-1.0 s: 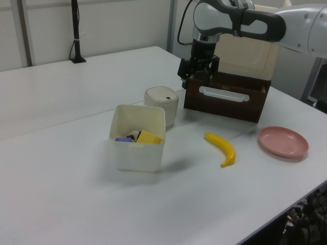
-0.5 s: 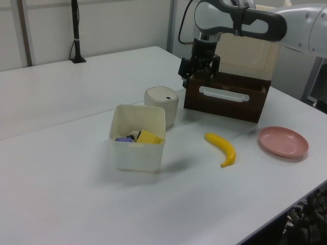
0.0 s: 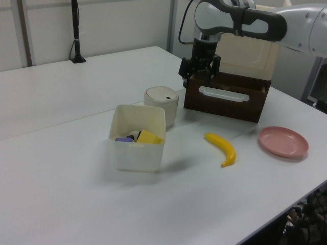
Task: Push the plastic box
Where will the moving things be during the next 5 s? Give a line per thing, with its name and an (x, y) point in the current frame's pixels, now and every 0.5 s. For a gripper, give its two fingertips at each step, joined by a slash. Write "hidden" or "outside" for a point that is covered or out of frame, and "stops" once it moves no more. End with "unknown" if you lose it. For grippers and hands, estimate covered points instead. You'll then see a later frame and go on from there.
white plastic box with toys: (137, 138) (137, 138) (137, 138) (137, 138) (137, 138) (137, 138) (130, 138) (120, 138) stops
gripper: (206, 84)/(186, 87) (207, 86)/(187, 89) (205, 87)/(190, 93) (199, 91)/(196, 101) (187, 106)/(188, 117) (175, 117)/(177, 130) (161, 127)/(161, 141) (152, 130)/(151, 146) (168, 109)/(161, 123) (202, 85)/(186, 93) unknown

